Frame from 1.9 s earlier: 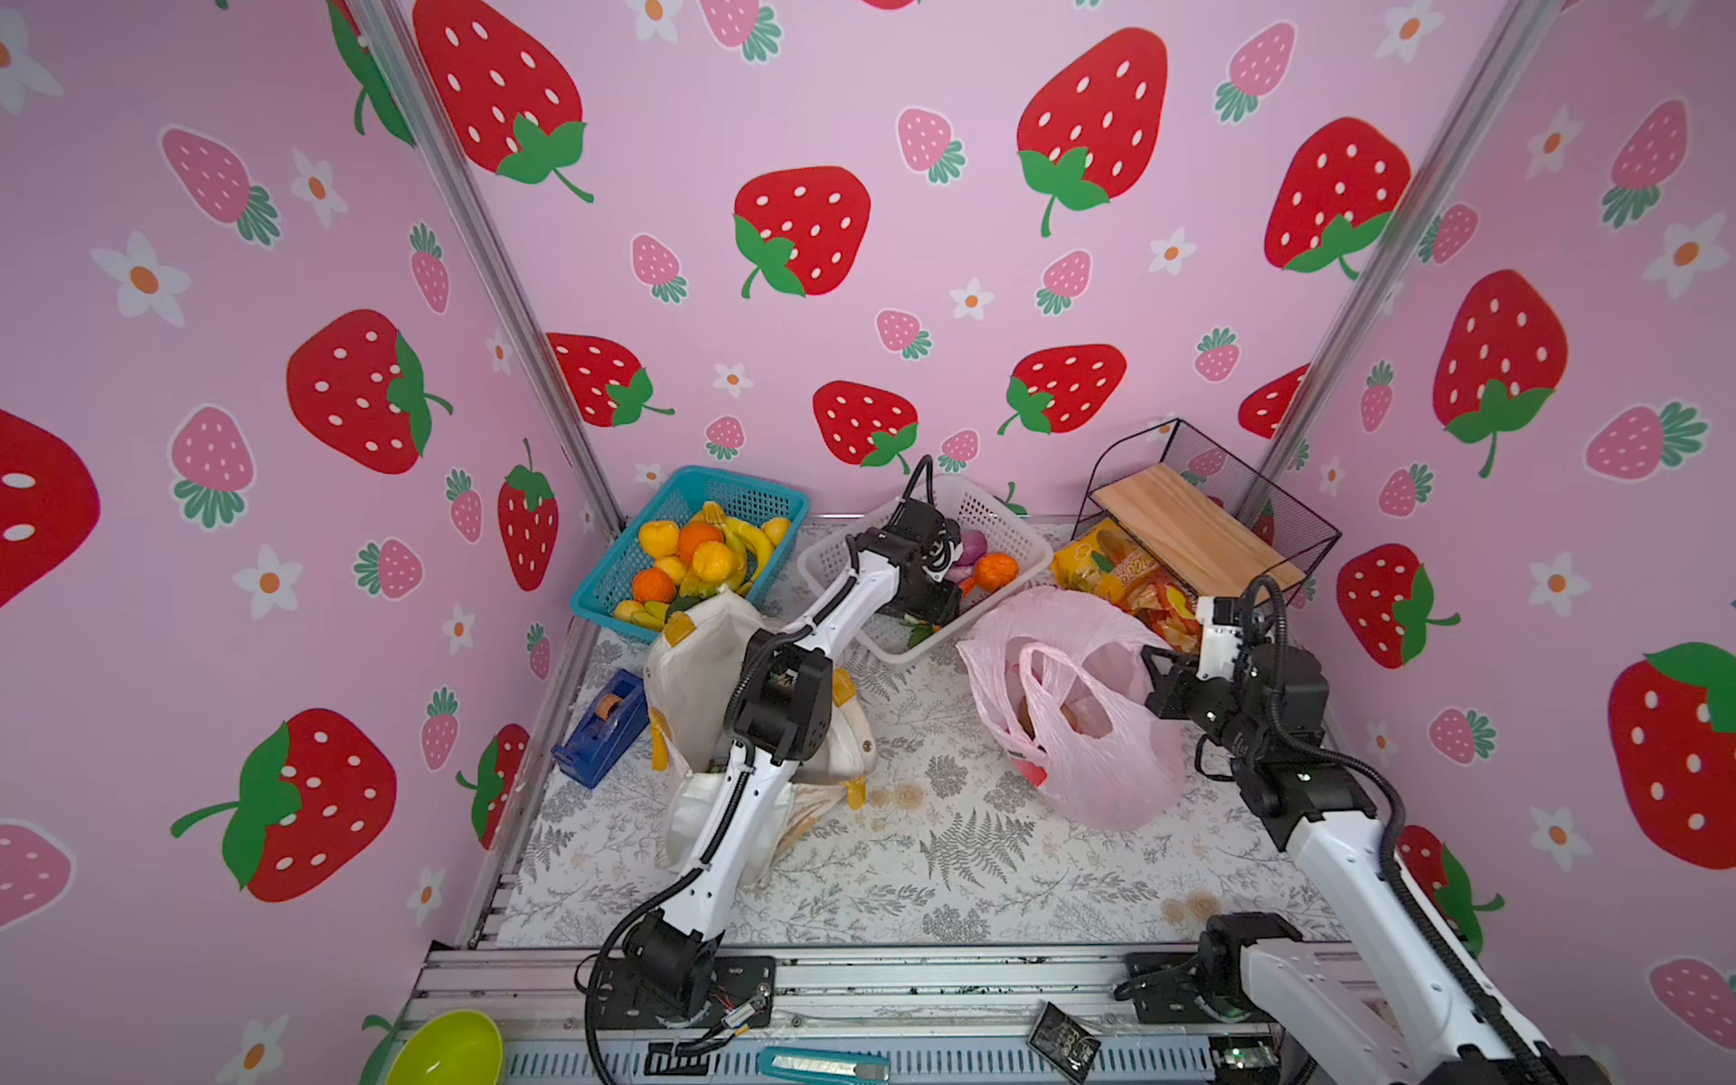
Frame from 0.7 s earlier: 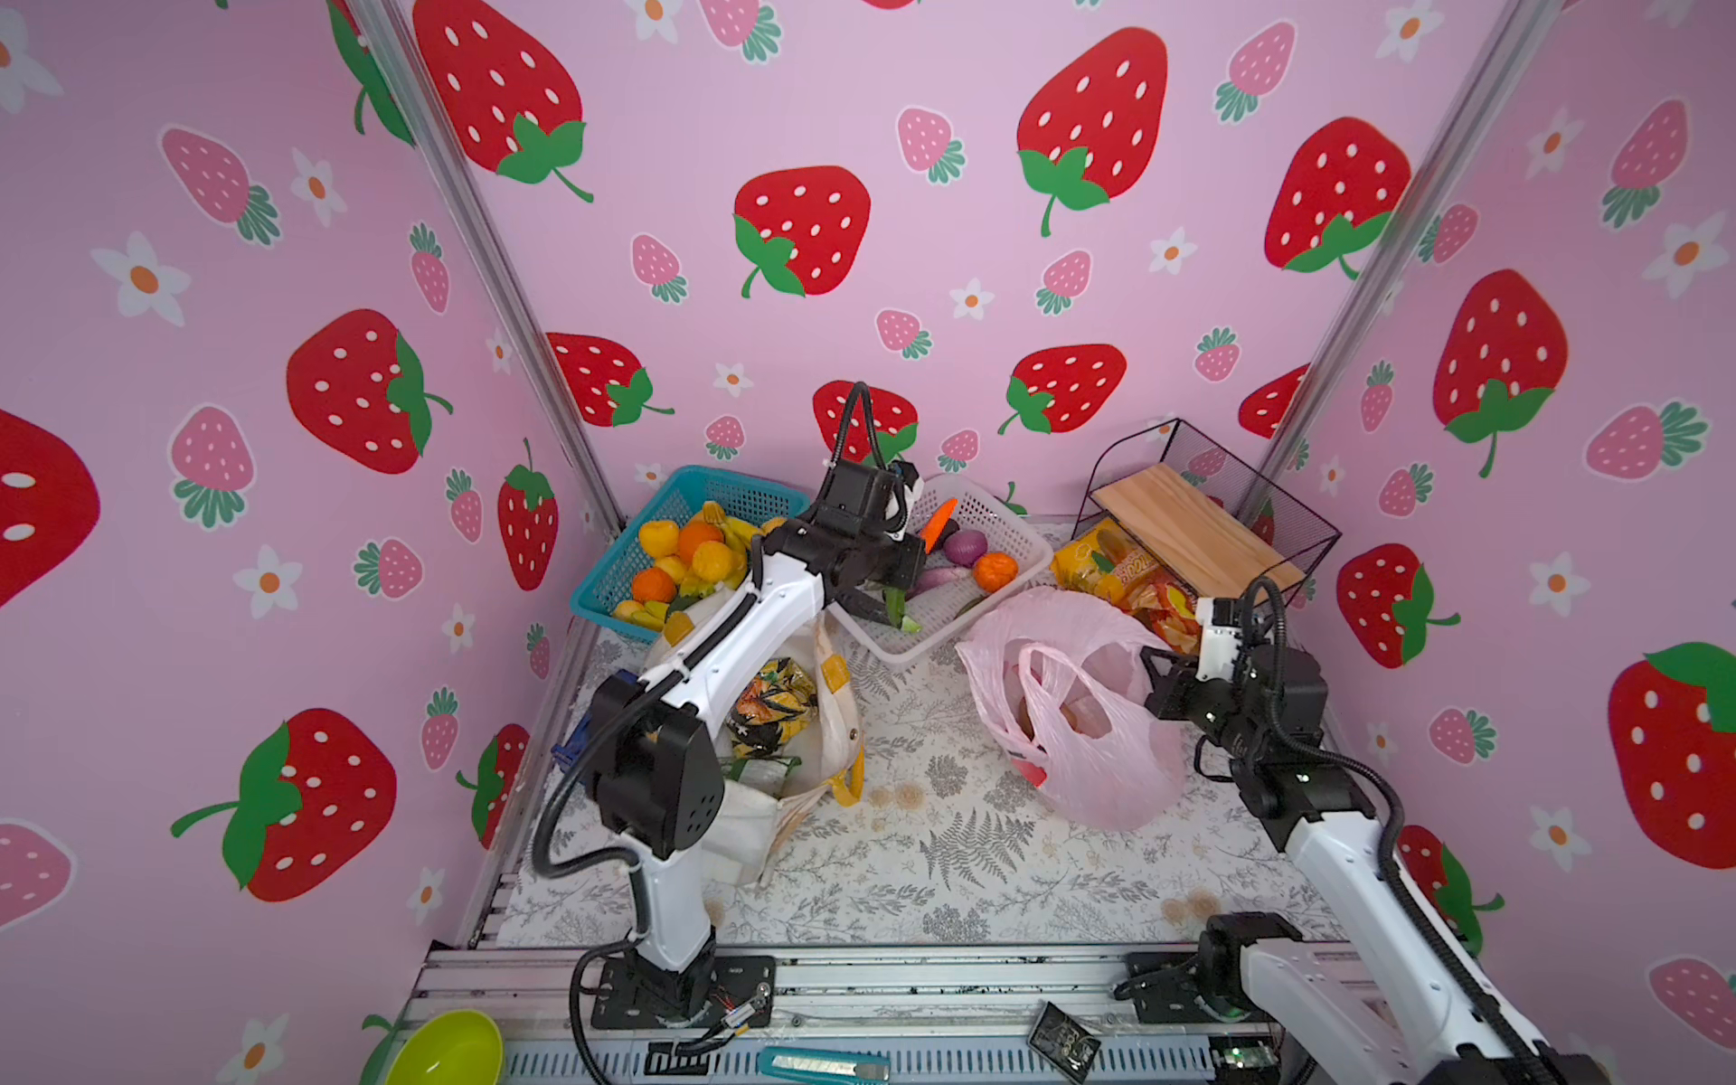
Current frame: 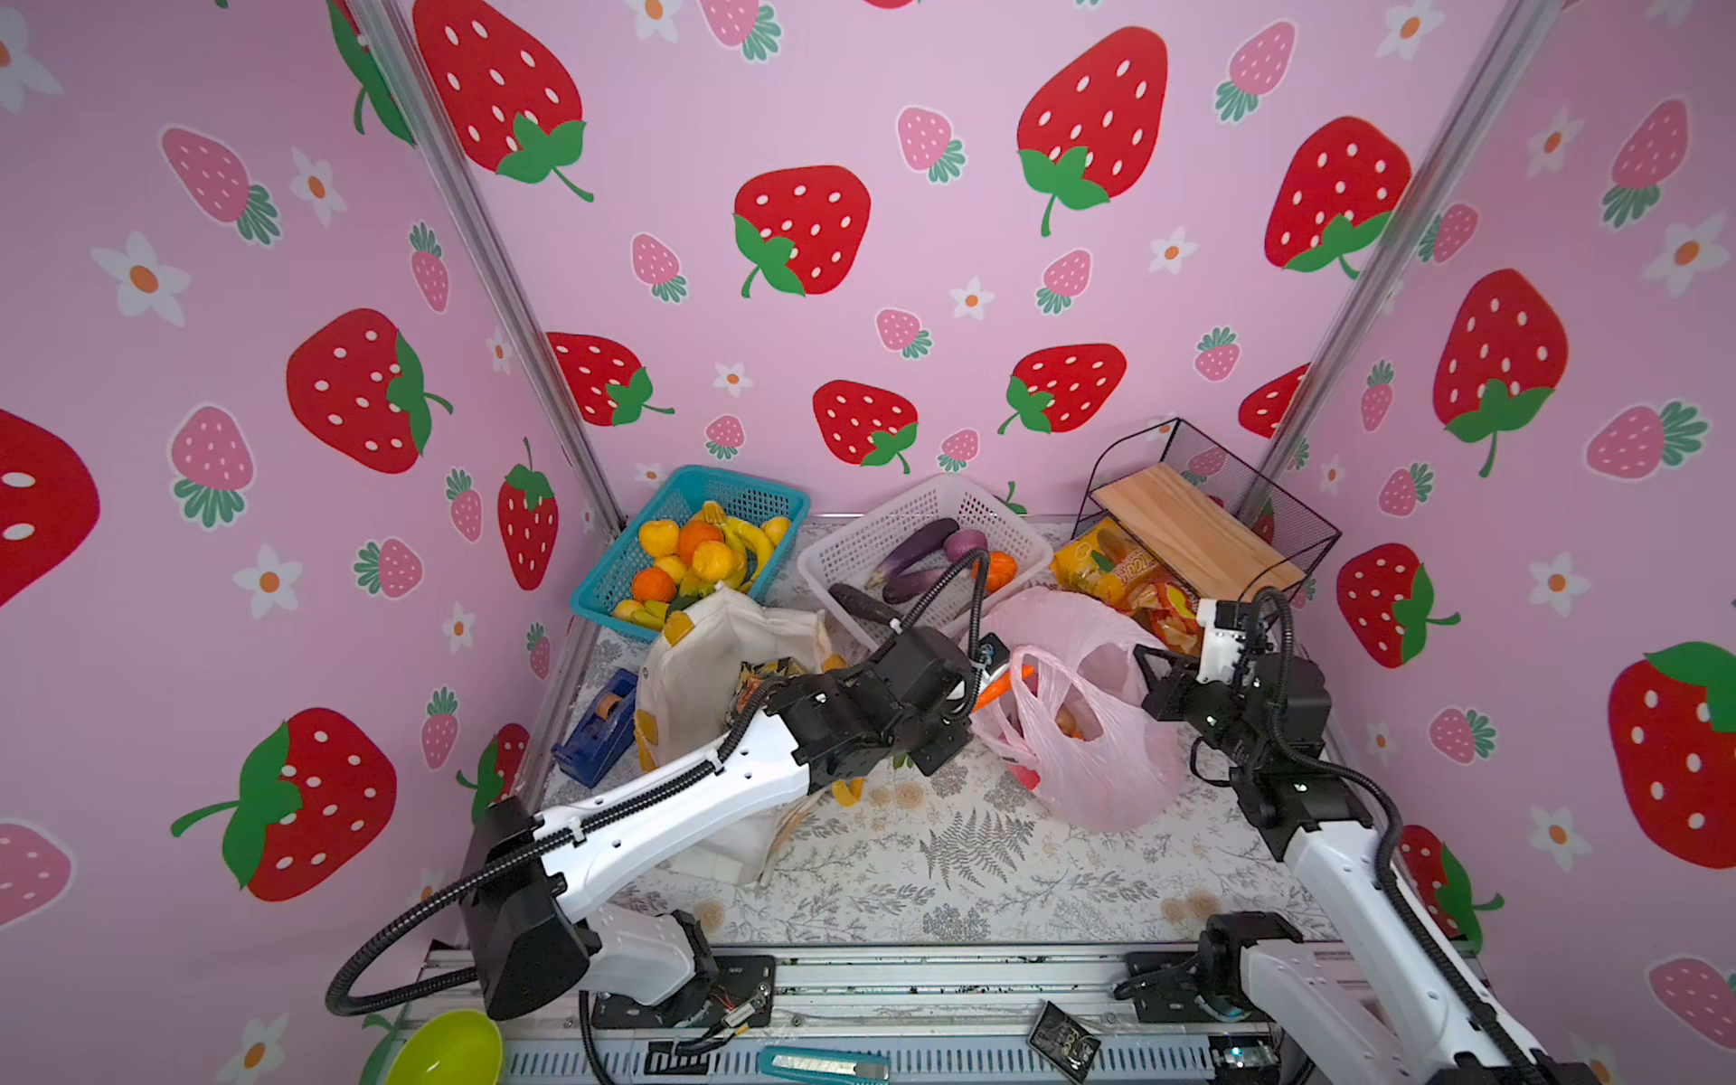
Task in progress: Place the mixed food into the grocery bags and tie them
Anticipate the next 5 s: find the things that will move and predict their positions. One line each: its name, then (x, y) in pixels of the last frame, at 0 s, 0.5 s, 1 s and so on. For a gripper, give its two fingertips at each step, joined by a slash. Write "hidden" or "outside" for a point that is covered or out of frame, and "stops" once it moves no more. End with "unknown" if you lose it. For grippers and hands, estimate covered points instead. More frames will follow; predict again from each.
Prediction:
pink plastic bag: (1082, 705) (1096, 708) (1096, 711) (1094, 713) (1087, 710) (1081, 706) (1082, 697) (1037, 694) (1017, 684) stops
orange carrot: (982, 697) (1012, 697) (1035, 691) (1050, 697) hidden hidden hidden hidden hidden hidden hidden
robot's left gripper: (948, 701)/(961, 719) (979, 697)/(990, 715) (1021, 685)/(1035, 700) (1032, 684)/(1059, 711) (997, 671)/(1031, 700) (946, 683)/(988, 695) (1006, 699)/(1008, 699) (1033, 732)/(1033, 732) (999, 700)/(999, 700) (983, 689)/(984, 689) (986, 693)/(987, 693)
robot's right gripper: (1136, 647)/(1136, 647) (1130, 648)/(1130, 648) (1124, 652)/(1124, 652) (1120, 653)/(1120, 653) (1121, 654)/(1121, 654) (1117, 659)/(1117, 659) (1118, 645)/(1118, 645) (1044, 574)/(1044, 574) (1031, 570)/(1075, 563) (1018, 656)/(1059, 616) (984, 667)/(993, 655)

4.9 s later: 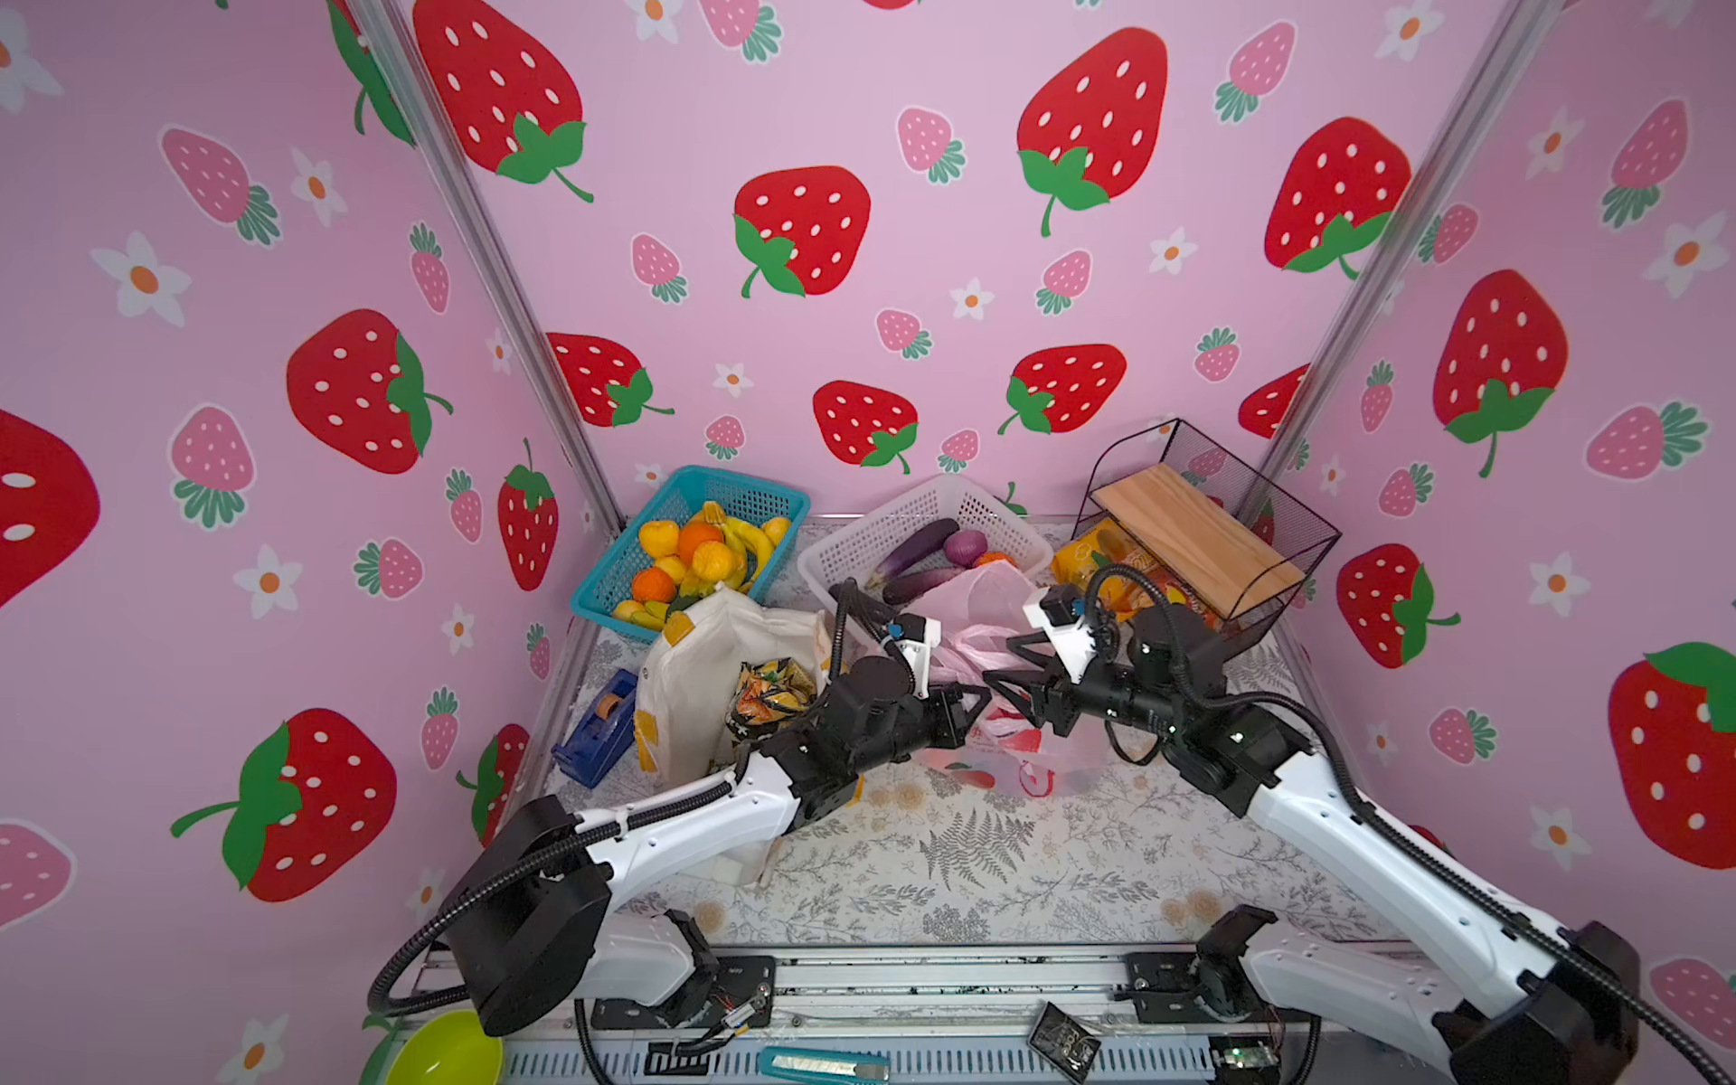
robot's left gripper: (987, 693)/(987, 693) (944, 683)/(974, 690) (939, 616)/(973, 655) (977, 654)/(988, 701) (983, 682)/(991, 735) (977, 685)/(984, 741) (976, 705)/(978, 723) (970, 660)/(971, 660) (941, 639)/(941, 640) (932, 620)/(933, 620) (937, 625)/(938, 625)
robot's right gripper: (983, 674)/(1003, 647) (1051, 645)/(1051, 645) (1072, 660)/(1072, 660) (1081, 660)/(1081, 660) (1090, 660)/(1090, 660) (1097, 662)/(1097, 662) (1099, 661)/(1099, 661) (1113, 656)/(1113, 656) (1076, 608)/(1121, 599) (1055, 560)/(1113, 525) (947, 583)/(965, 559)

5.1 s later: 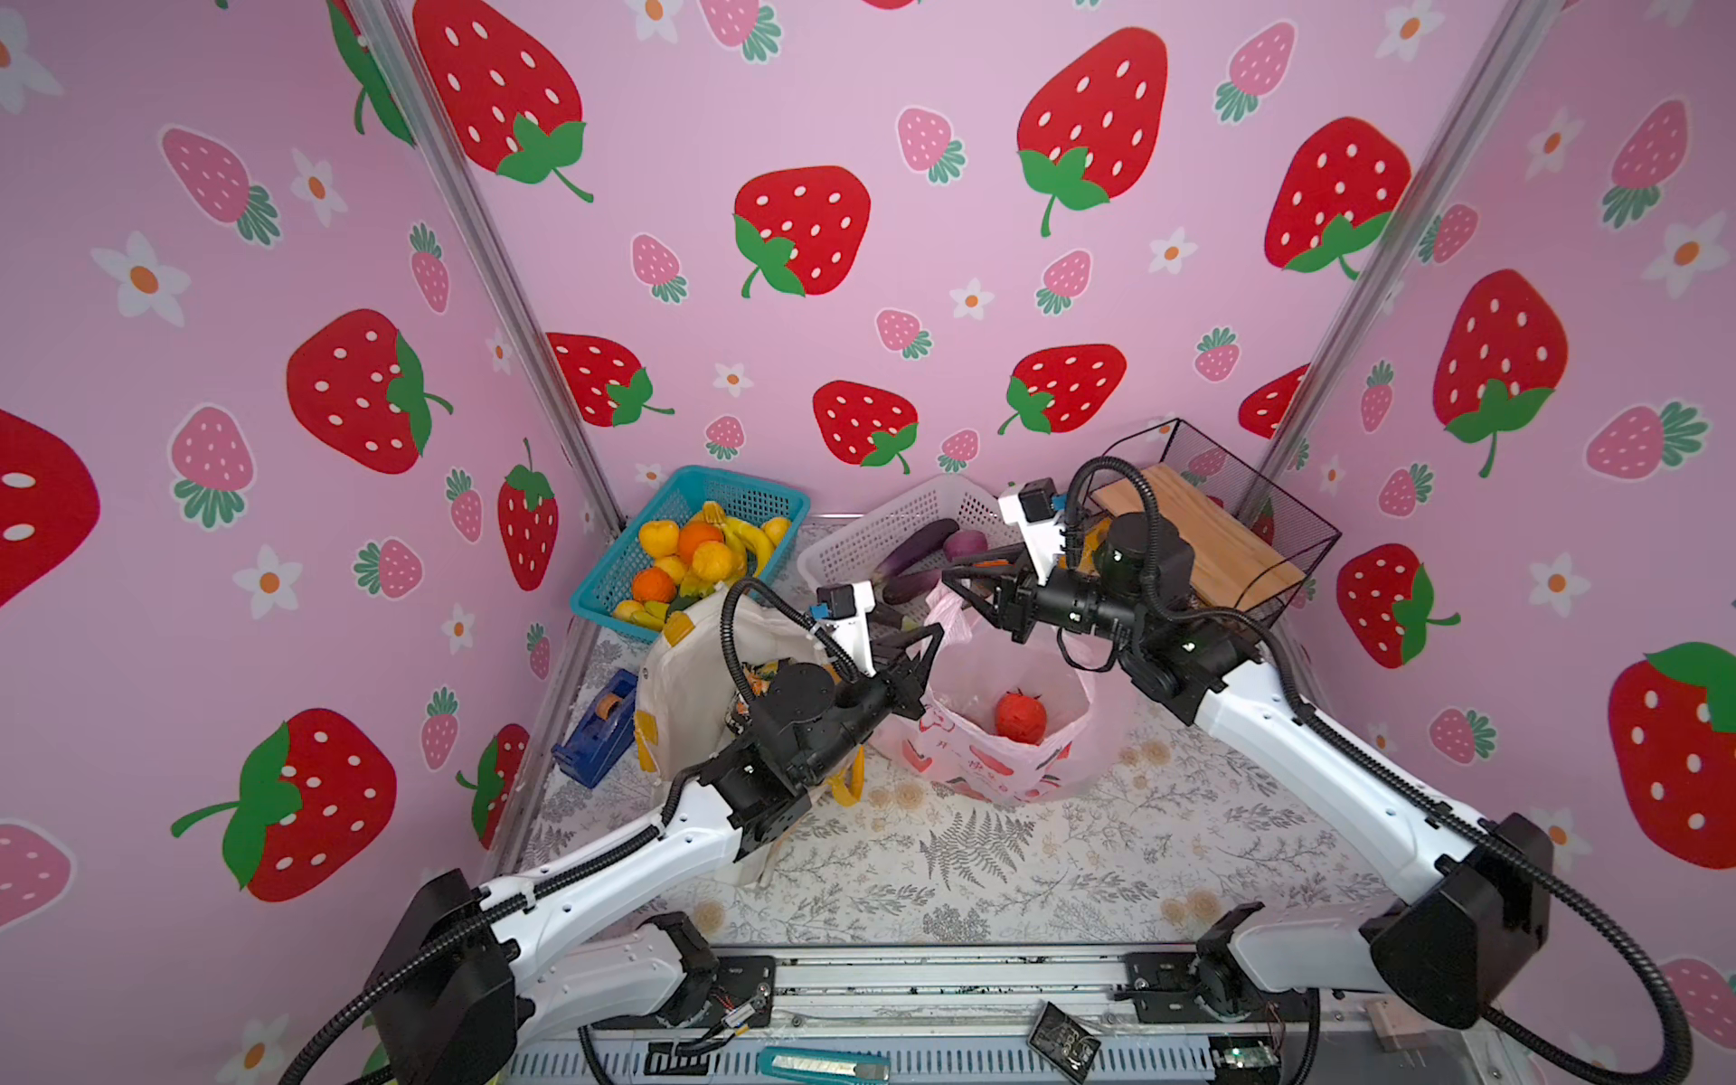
robot's left gripper: (938, 628)/(939, 628) (920, 637)/(963, 667) (955, 622)/(991, 682) (989, 626)/(989, 627) (961, 624)/(961, 624) stops
robot's right gripper: (946, 578)/(954, 567) (986, 562)/(986, 562) (996, 584)/(996, 583) (999, 597)/(1009, 573) (1064, 667)/(1104, 610) (1053, 681)/(1074, 653) (1138, 553)/(1138, 553) (1106, 562)/(1163, 553) (1019, 567)/(1080, 515) (947, 727)/(980, 659) (949, 686)/(955, 667)

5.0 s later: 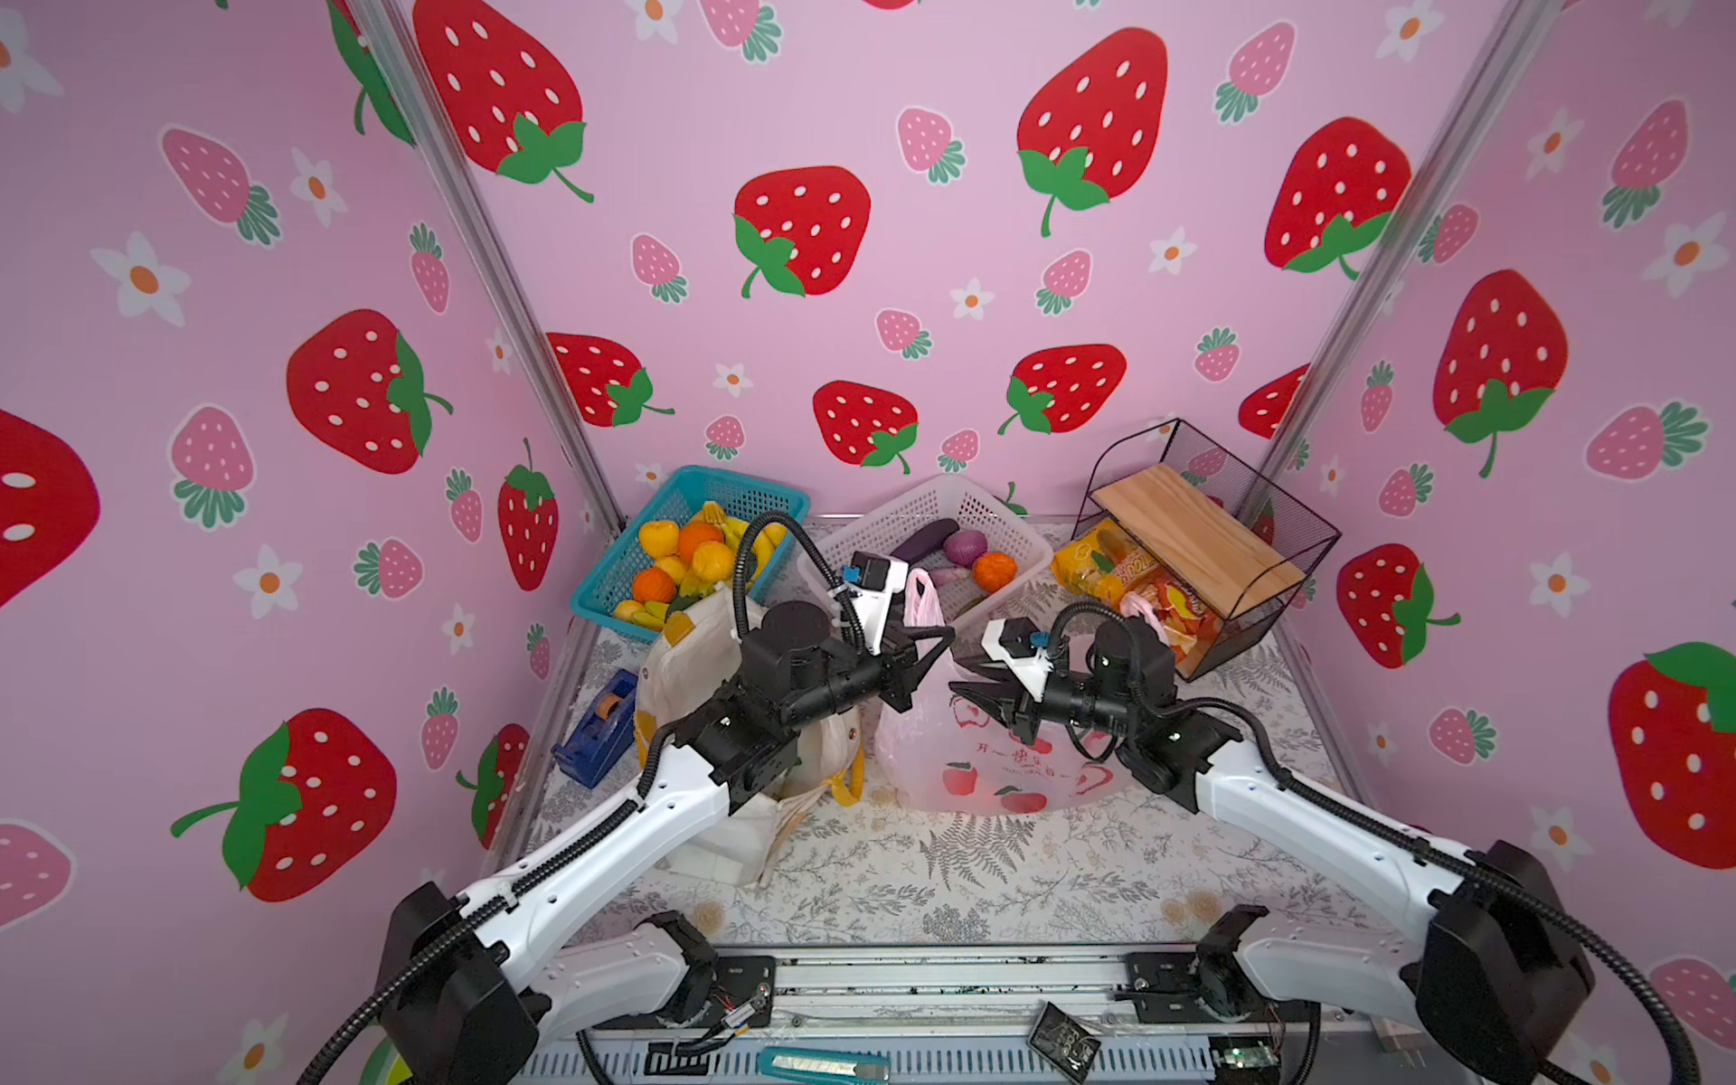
robot's left gripper: (951, 632)/(951, 632) (953, 583)/(974, 599) (966, 589)/(967, 589) (967, 590)/(968, 590) (954, 592)/(955, 592) (916, 545)/(916, 545) (889, 536)/(889, 536) (887, 536)/(887, 536) (800, 559)/(844, 558) (989, 556)/(1046, 587) (1067, 554)/(1116, 580)
robot's right gripper: (949, 686)/(955, 667) (951, 698)/(951, 698) (949, 701)/(977, 651) (897, 665)/(935, 643) (909, 680)/(960, 660) (963, 698)/(1016, 625) (1093, 664)/(1166, 618) (1078, 648)/(1107, 635) (1077, 628)/(1081, 627) stops

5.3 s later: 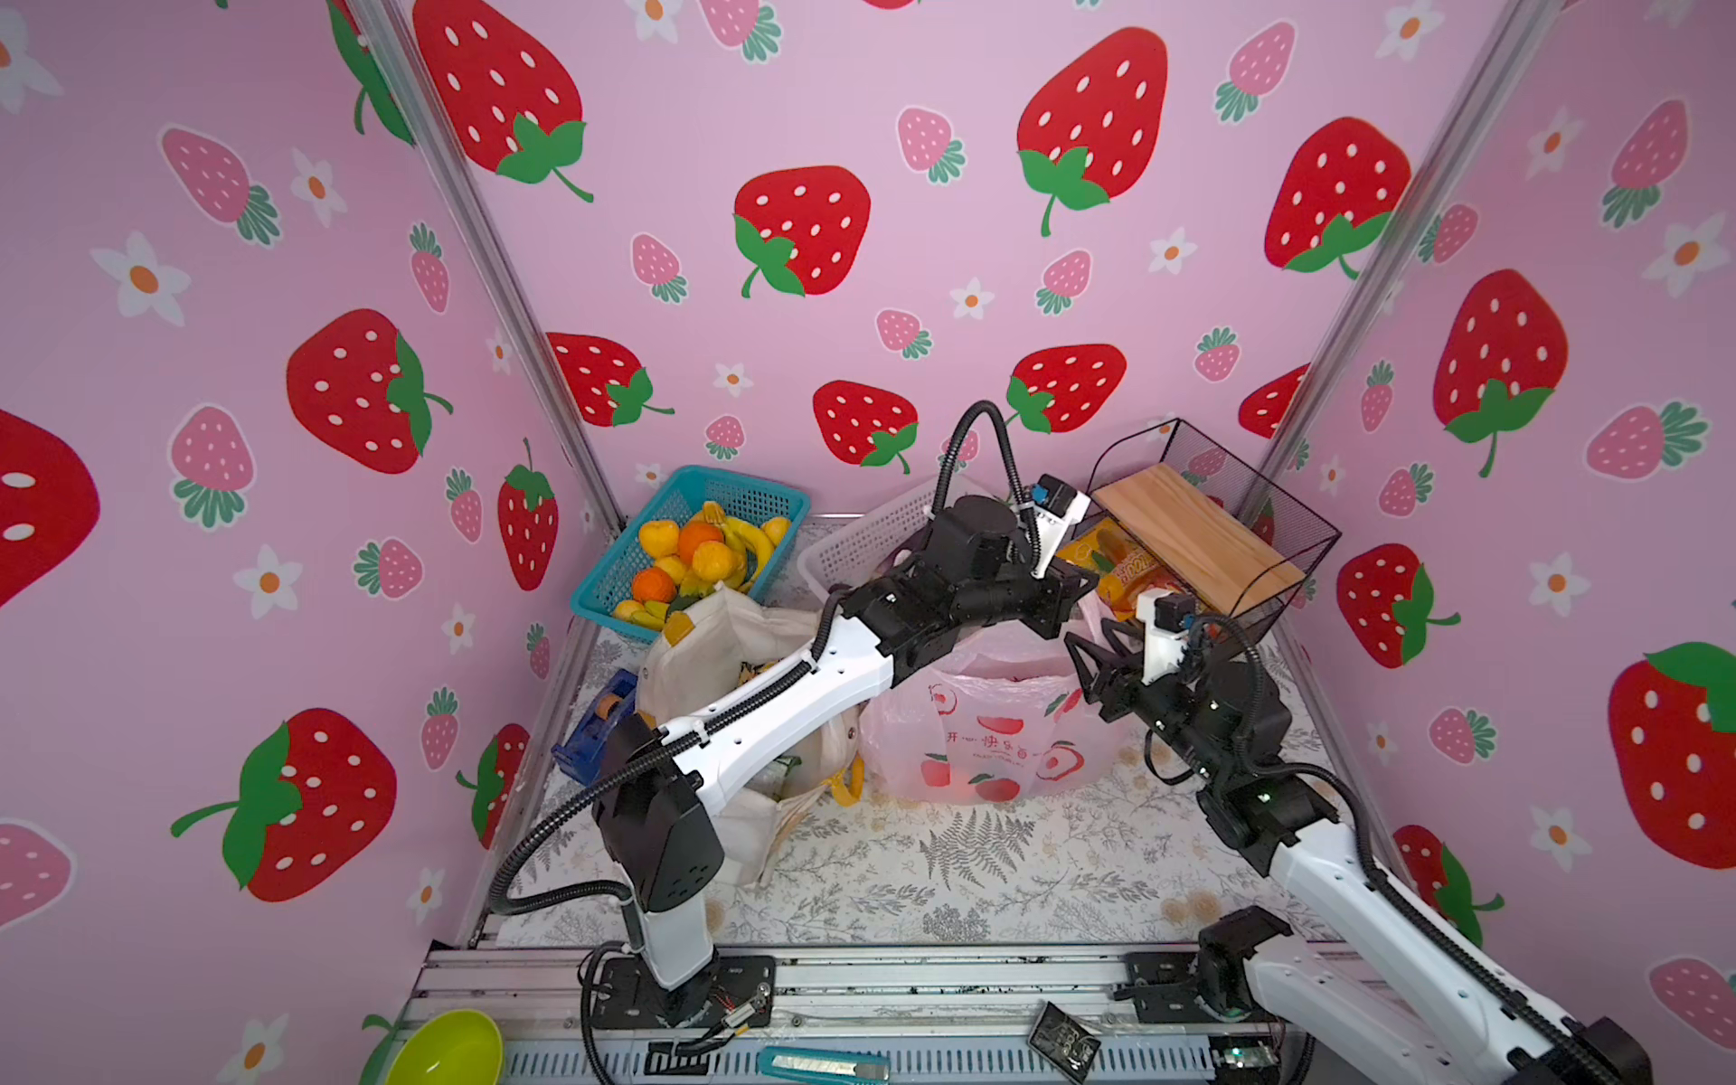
robot's left gripper: (1096, 578)/(1096, 578) (1072, 581)/(1072, 582) (1077, 604)/(1077, 604) (1094, 612)/(1094, 612) (1083, 622)/(1084, 622) (1071, 604)/(1071, 604) (1072, 606)/(1072, 606) (1044, 597)/(1065, 613) (897, 650)/(943, 692) (904, 653)/(948, 691) (938, 658)/(945, 668)
robot's right gripper: (1069, 636)/(1099, 625) (1051, 635)/(1098, 594) (1045, 650)/(1049, 646) (1021, 634)/(1070, 609) (1039, 640)/(1073, 639) (1038, 648)/(1092, 609) (1038, 642)/(1045, 628) (1055, 624)/(1055, 624) stops

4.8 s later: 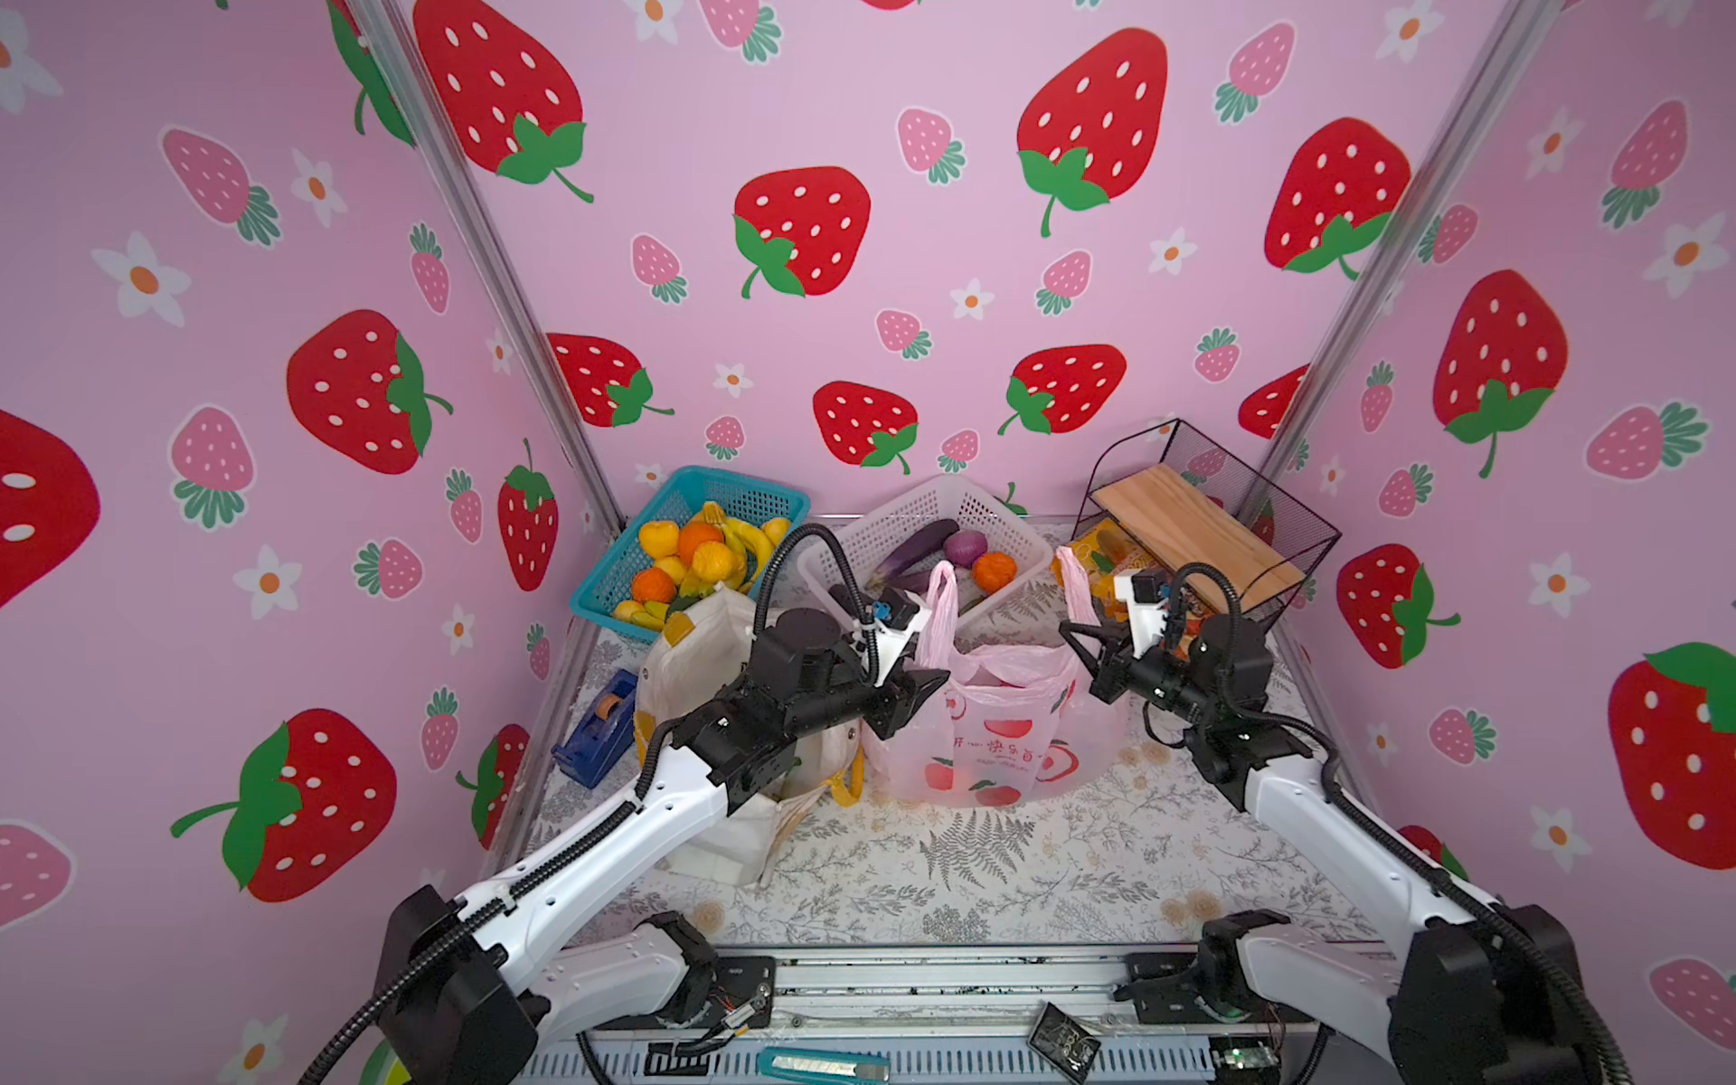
robot's left gripper: (924, 650)/(947, 675) (963, 660)/(964, 663) (992, 660)/(992, 661) (992, 649)/(992, 650) (1003, 644)/(1003, 645) (1008, 651)/(1008, 652) (1013, 648)/(1013, 649) (1016, 652)/(1016, 653) (1010, 638)/(1011, 661) (999, 578)/(1015, 624) (1049, 601)/(1050, 606)
robot's right gripper: (1062, 626)/(1062, 626) (1057, 628)/(1057, 628) (1042, 639)/(1042, 639) (1038, 649)/(1043, 639) (1036, 659)/(1044, 638) (1039, 654)/(1052, 629) (1041, 651)/(1050, 629) (1045, 642)/(1047, 637) (1046, 640)/(1046, 640) (1021, 661)/(1021, 661) (1018, 659)/(1018, 659)

